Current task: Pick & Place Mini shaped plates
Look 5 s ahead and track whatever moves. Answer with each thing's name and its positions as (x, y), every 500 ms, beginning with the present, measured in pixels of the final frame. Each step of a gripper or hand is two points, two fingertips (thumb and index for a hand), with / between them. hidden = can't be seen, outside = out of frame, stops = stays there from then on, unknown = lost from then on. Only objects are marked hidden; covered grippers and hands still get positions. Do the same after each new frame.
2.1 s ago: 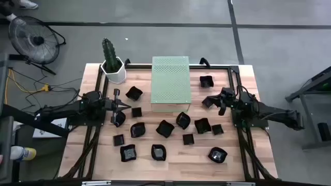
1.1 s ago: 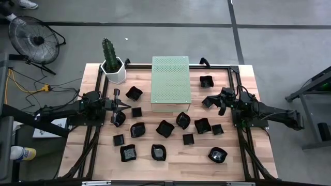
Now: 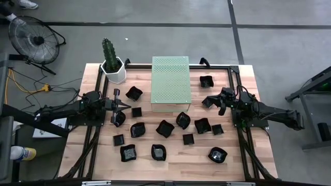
human hand: outside outside outside outside outside outside (228, 185)/(239, 183) (225, 185)/(235, 176) (225, 184)/(235, 174) (225, 183)/(235, 173) (226, 182)/(235, 172)
robot's right gripper: (207, 97)/(207, 97) (207, 97)/(207, 97) (208, 98)/(208, 98) (217, 85)/(217, 85) (214, 80)/(214, 80) (212, 81)/(216, 81) (212, 82)/(217, 82) (210, 82)/(214, 82) stops

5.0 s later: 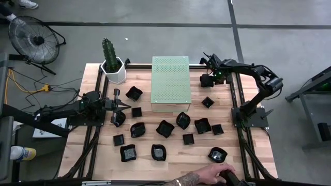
black wavy square plate: (206, 82) (206, 81) (207, 78) (206, 70) (195, 64) (182, 60) (172, 58) (172, 61) (171, 62) stops
human hand: (226, 182)/(235, 172) (227, 183)/(236, 173) (233, 185)/(245, 180) (244, 185)/(256, 184) (231, 185)/(243, 182) (211, 185)/(224, 178) (194, 185)/(207, 175) (189, 185)/(202, 177) stops
robot's right gripper: (210, 84)/(214, 84) (212, 84)/(212, 84) (213, 80)/(213, 80) (211, 73)/(211, 73) (202, 61)/(202, 61) (184, 59)/(184, 59) (178, 62)/(178, 62) (179, 64)/(179, 64) (176, 65)/(177, 65) stops

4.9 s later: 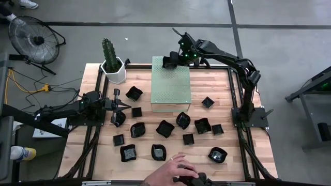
human hand: (185, 185)/(198, 176) (197, 185)/(208, 182) outside outside outside outside outside outside outside outside outside
robot's right gripper: (176, 64)/(177, 65) (177, 64)/(181, 64) (196, 74)/(199, 73) (209, 86)/(213, 83) (214, 111)/(217, 109) (213, 119)/(216, 118) (210, 124)/(213, 122) (208, 125)/(211, 124) (207, 125)/(210, 124) stops

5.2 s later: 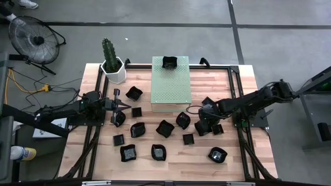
black wavy square plate: (203, 127) (202, 129) (199, 127) (195, 114) (190, 96) (180, 78) (170, 63) (168, 56) stops
human hand: outside outside outside outside outside outside outside outside (188, 185)/(207, 183) (177, 185)/(202, 179) (175, 185)/(199, 178)
robot's right gripper: (208, 125)/(208, 125) (207, 126)/(207, 126) (203, 124)/(203, 124) (200, 111)/(200, 111) (196, 95)/(196, 95) (186, 77)/(186, 77) (175, 62)/(175, 62) (175, 57)/(175, 57) (176, 55)/(176, 55) (175, 57)/(175, 57) (176, 58)/(176, 58)

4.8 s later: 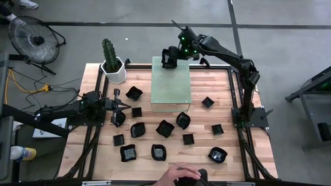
black wavy square plate: (170, 57) (169, 58) (169, 59) (169, 59) (168, 61) (168, 63) stops
human hand: (175, 185)/(200, 178) (174, 185)/(197, 177) (173, 185)/(196, 177) (173, 185)/(195, 176) (173, 185)/(194, 174) (173, 185)/(194, 174) (184, 185)/(201, 183) outside outside outside outside
robot's right gripper: (176, 57)/(176, 57) (175, 59)/(175, 59) (175, 60)/(175, 60) (175, 60)/(175, 60) (174, 61)/(174, 61) (175, 62)/(176, 62) (176, 61)/(179, 61) (192, 77)/(196, 75) (201, 94)/(204, 91) (200, 129)/(201, 126) (190, 145)/(189, 141)

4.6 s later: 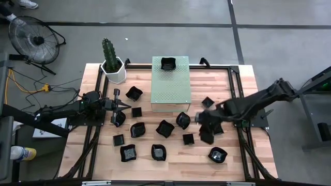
black wavy square plate: (165, 129) (165, 129) (165, 129) (165, 129) (165, 129) (165, 128) (164, 128) (164, 128) (160, 129) (154, 128) (151, 119)
robot's right gripper: (199, 136)/(199, 133) (187, 144)/(185, 140) (171, 137)/(169, 134) (171, 135)/(169, 133) (171, 134)/(169, 131) (170, 133)/(168, 131) (170, 132)/(169, 132) (169, 133)/(169, 132) (165, 134)/(165, 134) (158, 134)/(158, 134) (155, 127)/(155, 127)

